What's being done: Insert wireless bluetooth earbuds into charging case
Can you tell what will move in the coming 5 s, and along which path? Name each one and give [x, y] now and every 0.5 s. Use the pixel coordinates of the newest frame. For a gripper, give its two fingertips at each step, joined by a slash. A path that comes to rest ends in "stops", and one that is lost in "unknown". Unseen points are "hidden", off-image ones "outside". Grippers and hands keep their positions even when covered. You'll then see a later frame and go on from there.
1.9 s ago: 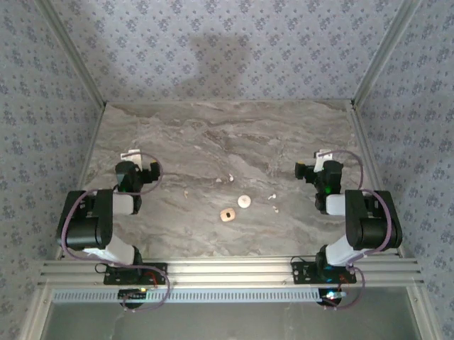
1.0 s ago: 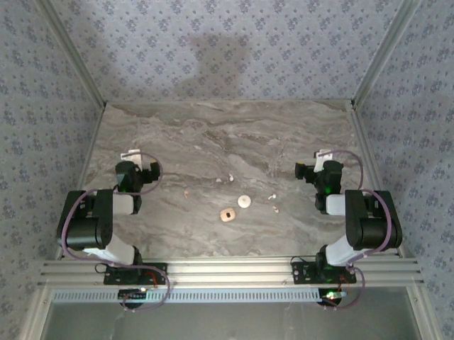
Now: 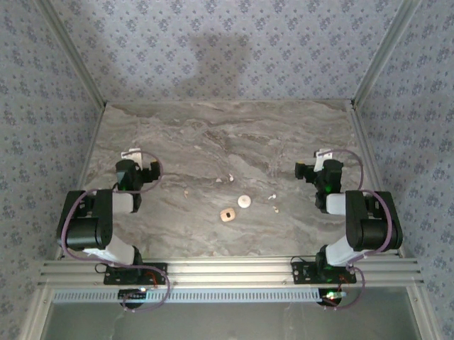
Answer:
round white charging case: [244, 202] [244, 202] [244, 202] [244, 202] [244, 202] [244, 202] [245, 201] hidden hidden [233, 177] [225, 179]
robot's left gripper: [129, 163]/[153, 161] [139, 144]/[161, 143] [147, 166]/[168, 163] [148, 174]/[169, 169] [148, 174]/[169, 169] [150, 175]/[170, 171] [155, 168]/[174, 164] [165, 164]/[180, 160] [174, 165]/[186, 162] [187, 171]/[197, 169] [198, 176]/[206, 177]
robot's right gripper: [301, 162]/[325, 162] [298, 151]/[323, 153] [259, 191]/[284, 191] [238, 195]/[257, 197] [236, 200]/[252, 201] [237, 201]/[250, 202] [241, 199]/[252, 200] [241, 188]/[252, 185] [235, 180]/[244, 173] [233, 184]/[238, 173] [227, 192]/[228, 179]

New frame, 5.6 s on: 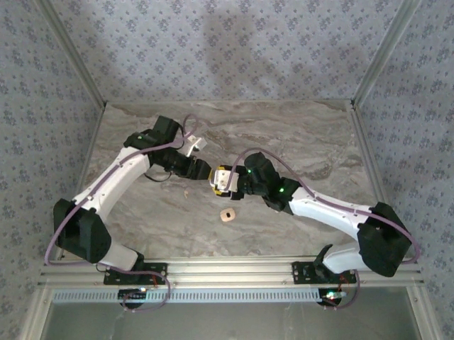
round white charging case: [215, 180] [214, 178] [214, 177] [217, 177] [220, 180] [222, 183] stops
robot's left gripper: [205, 176]/[212, 177] [208, 177]/[215, 177] [210, 177]/[213, 177] [214, 178]/[215, 180] [218, 181]/[218, 184] [218, 184]/[217, 187] [216, 179]/[216, 189] [216, 183]/[215, 195] [217, 182]/[217, 194] [217, 185]/[217, 190] [217, 185]/[217, 190]
robot's right gripper: [214, 186]/[215, 173] [210, 184]/[213, 171] [210, 184]/[215, 165] [234, 179]/[240, 161] [227, 186]/[228, 170] [223, 188]/[223, 178] [225, 185]/[225, 180] [227, 187]/[226, 183] [223, 186]/[223, 183] [222, 187]/[221, 177] [226, 174]/[227, 164]

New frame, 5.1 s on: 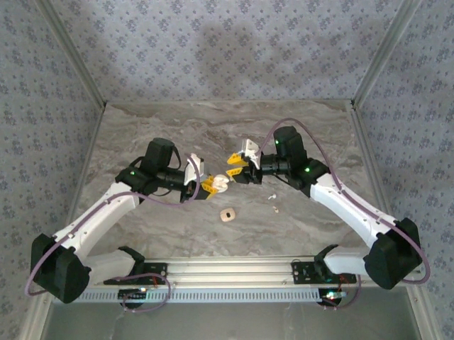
round white charging case: [220, 184] [216, 183] [200, 174] [192, 169] [189, 168] stops
robot's left gripper: [217, 186]/[217, 190] [213, 185]/[214, 189] [199, 177]/[201, 180] [192, 173]/[194, 175] [187, 170]/[190, 172] stops
robot's right gripper: [227, 172]/[228, 162] [234, 167]/[239, 159] [251, 177]/[260, 177] [234, 169]/[244, 170] [228, 176]/[236, 176] [229, 177]/[235, 177] [234, 182]/[239, 181] [248, 198]/[256, 197] [241, 177]/[251, 176] [232, 176]/[241, 177] [229, 175]/[237, 176]

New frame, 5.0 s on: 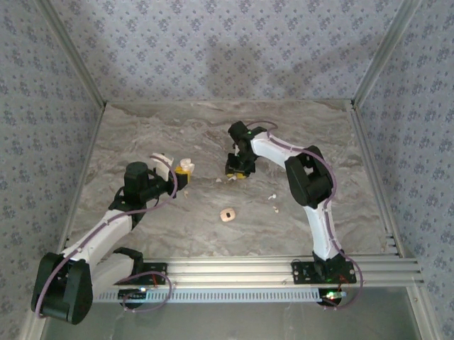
robot's right gripper: [229, 174]/[236, 176] [226, 171]/[235, 172] [227, 170]/[236, 172] [227, 172]/[236, 174] [229, 175]/[235, 176] [229, 175]/[236, 176] [243, 188]/[249, 188] [248, 192]/[257, 190] [239, 172]/[249, 171] [233, 174]/[241, 171] [232, 181]/[239, 177]

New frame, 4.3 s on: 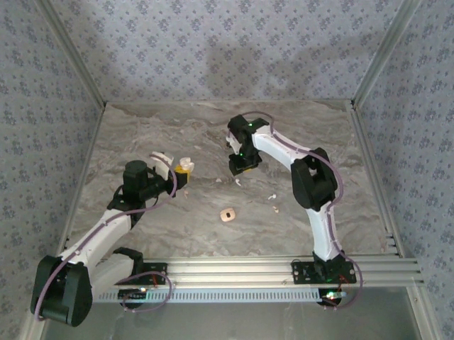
round white charging case: [187, 165] [187, 166] [187, 166] [187, 166] [187, 166] [187, 166] [187, 166] [187, 166] [192, 168] [207, 171] [219, 167]
robot's left gripper: [186, 169]/[189, 171] [186, 169]/[188, 171] [186, 170]/[188, 172] [185, 170]/[188, 172] [185, 170]/[188, 172] [185, 170]/[188, 172] [185, 170]/[188, 172] [185, 171]/[188, 172] [191, 172]/[194, 174] [207, 175]/[209, 178] [225, 171]/[227, 174]
robot's right gripper: [235, 173]/[243, 170] [230, 179]/[238, 175] [233, 182]/[240, 178] [232, 180]/[238, 177] [234, 180]/[239, 177] [233, 181]/[240, 177] [235, 180]/[240, 177] [235, 180]/[241, 178] [243, 184]/[248, 182] [250, 172]/[254, 172] [244, 152]/[248, 153]

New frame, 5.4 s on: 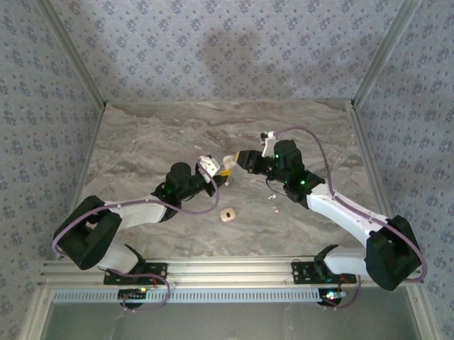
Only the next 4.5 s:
round white charging case: [229, 163] [206, 155] [181, 152] [174, 155] [178, 158] [179, 159] [185, 161] [194, 165] [209, 167] [223, 164]
white earbud: [227, 183] hidden [207, 177] [207, 177] [207, 177] [207, 177] [207, 177] [207, 177] hidden hidden
robot's left gripper: [227, 166]/[229, 169] [206, 157]/[209, 159] [175, 154]/[178, 155] [175, 159]/[179, 160] [179, 162]/[182, 163] [179, 163]/[182, 164] [182, 165]/[185, 166] [192, 168]/[195, 170] [210, 170]/[213, 172] [223, 167]/[226, 170]
robot's right gripper: [236, 154]/[240, 155] [238, 157]/[244, 158] [220, 165]/[229, 165] [253, 185]/[263, 187] [267, 191]/[278, 194] [269, 194]/[277, 196] [271, 195]/[277, 196] [270, 189]/[274, 191] [264, 173]/[268, 174] [257, 165]/[261, 166]

